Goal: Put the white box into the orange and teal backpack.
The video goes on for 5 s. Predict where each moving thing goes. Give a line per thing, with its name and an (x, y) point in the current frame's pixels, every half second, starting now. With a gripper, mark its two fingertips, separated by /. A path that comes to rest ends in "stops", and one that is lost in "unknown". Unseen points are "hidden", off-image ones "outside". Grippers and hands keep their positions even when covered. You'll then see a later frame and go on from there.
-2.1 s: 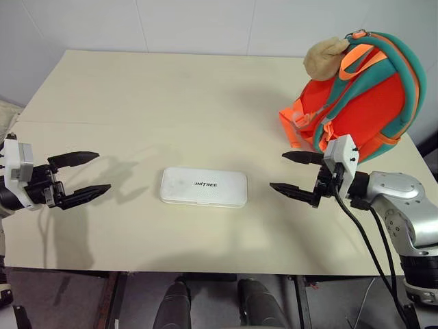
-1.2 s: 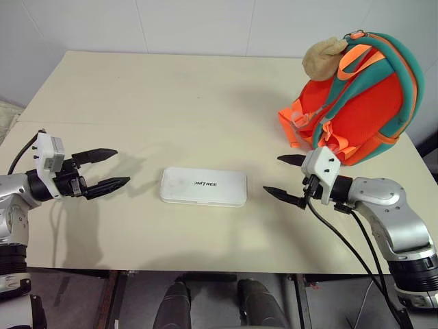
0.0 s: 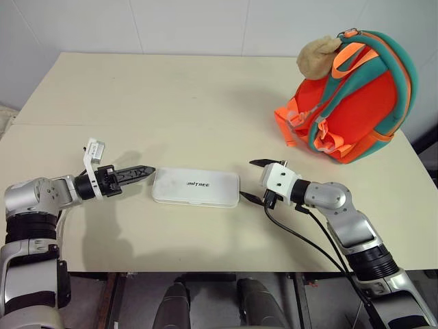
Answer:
white box: (196, 187) (195, 188) (194, 188) (193, 188) (194, 188) (197, 188) (195, 188) (188, 187) (188, 185) (187, 174) (188, 152)
left gripper: (152, 171)/(155, 169) (154, 173)/(158, 169) (157, 175)/(162, 170) (157, 177)/(162, 172) (158, 177)/(164, 172) (160, 177)/(166, 174) (161, 176)/(167, 177) (164, 178)/(171, 175) (165, 177)/(170, 173) (162, 168)/(167, 163) (163, 148)/(166, 143)
right gripper: (248, 162)/(240, 192) (247, 163)/(238, 193) (245, 164)/(237, 195) (243, 164)/(237, 195) (243, 163)/(237, 194) (246, 159)/(240, 190) (247, 158)/(242, 189) (234, 163)/(231, 195) (234, 164)/(232, 197) (242, 156)/(236, 187) (272, 133)/(253, 159)

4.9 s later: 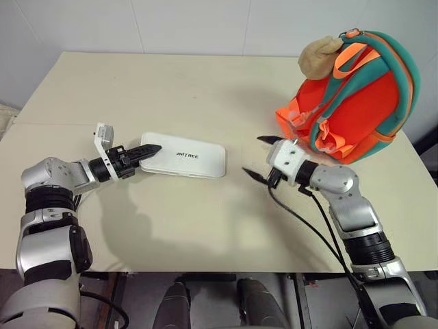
white box: (183, 155) (209, 139) (215, 130) (221, 131) (212, 132) (166, 123) (161, 119) (150, 106) (134, 89) (128, 101) (174, 129)
orange and teal backpack: (358, 98) (358, 98) (358, 98) (358, 98) (355, 97) (340, 96) (281, 122) (277, 146) (273, 162) (273, 156) (276, 153)
tan plush zipper charm: (322, 58) (322, 58) (322, 58) (322, 58) (316, 57) (293, 71) (233, 106) (230, 144) (228, 169) (230, 162) (230, 158)
left gripper: (159, 151)/(162, 147) (179, 135)/(183, 130) (183, 130)/(187, 124) (189, 131)/(192, 126) (183, 131)/(185, 125) (141, 122)/(143, 117) (135, 117)/(136, 111) (123, 105)/(124, 99) (102, 92)/(102, 86) (91, 101)/(91, 102) (137, 106)/(144, 127)
right gripper: (257, 138)/(242, 167) (333, 113)/(298, 128) (347, 101)/(315, 108) (340, 92)/(310, 94) (333, 92)/(320, 89) (296, 86)/(285, 84) (260, 115)/(250, 115) (261, 168)/(253, 171) (264, 201)/(256, 206) (263, 193)/(256, 197) (261, 187)/(254, 191)

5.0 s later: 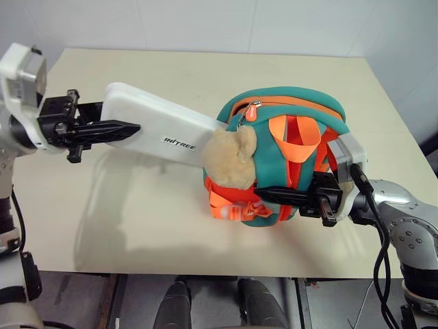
white box: (171, 130) (208, 123) (234, 111) (227, 101) (250, 130) (260, 145) (265, 155) hidden hidden hidden hidden
orange and teal backpack: (275, 154) (293, 153) (306, 150) (292, 158) (294, 169) (295, 170) (292, 166) (290, 163) (283, 156) (278, 150) (276, 149)
tan plush zipper charm: (229, 158) (237, 149) (239, 135) (231, 126) (231, 156) (238, 174) (239, 172) (237, 172) (227, 165) (222, 155) (224, 151)
left gripper: (134, 107)/(141, 127) (175, 100)/(182, 120) (207, 86)/(215, 107) (199, 73)/(209, 97) (226, 105)/(231, 124) (242, 123)/(245, 140) (249, 136)/(250, 152) (255, 151)/(255, 168) (248, 142)/(249, 165) (217, 128)/(223, 157) (187, 120)/(196, 149)
right gripper: (261, 187)/(254, 191) (258, 183)/(251, 188) (253, 179)/(246, 183) (252, 188)/(244, 193) (258, 213)/(251, 220) (263, 221)/(257, 229) (263, 212)/(257, 218) (260, 202)/(254, 207) (256, 193)/(250, 197) (252, 186)/(246, 189) (250, 184)/(244, 186)

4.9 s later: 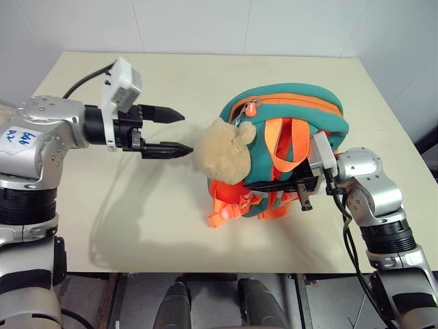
tan plush zipper charm: (224, 151) (225, 150) (226, 150) (226, 150) (226, 150) (226, 150) (228, 148) (207, 135) (183, 143) (181, 171) (185, 191)
left gripper: (185, 118)/(194, 149) (203, 130)/(208, 146) (221, 140)/(224, 146) (208, 135)/(210, 145) (188, 117)/(191, 141) (204, 124)/(210, 159) (225, 134)/(235, 164) (206, 124)/(217, 150) (182, 135)/(191, 154) (182, 164)/(187, 181) (186, 186)/(189, 201)

